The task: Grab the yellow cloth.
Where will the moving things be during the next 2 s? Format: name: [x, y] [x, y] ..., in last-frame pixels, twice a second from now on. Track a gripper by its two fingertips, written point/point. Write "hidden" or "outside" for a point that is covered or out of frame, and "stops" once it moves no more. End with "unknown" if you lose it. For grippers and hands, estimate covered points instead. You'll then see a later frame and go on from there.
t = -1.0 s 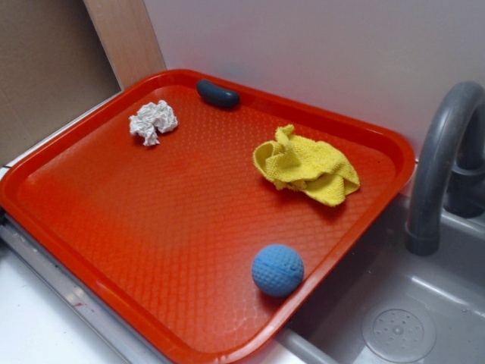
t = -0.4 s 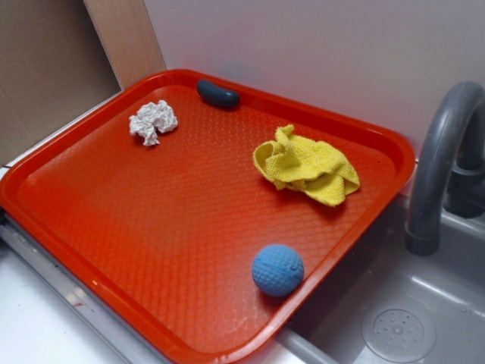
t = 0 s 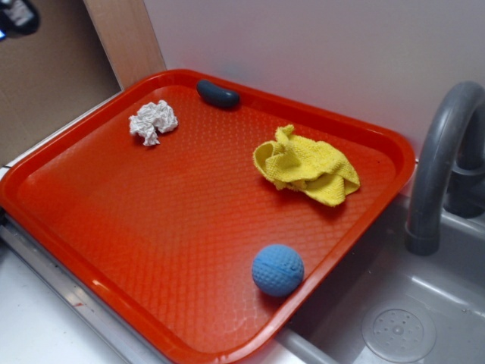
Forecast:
robot's right gripper: [6, 37]/[31, 32] [166, 85]/[198, 62] [249, 134]/[289, 126] [297, 158]/[340, 164] [295, 159]/[316, 166]

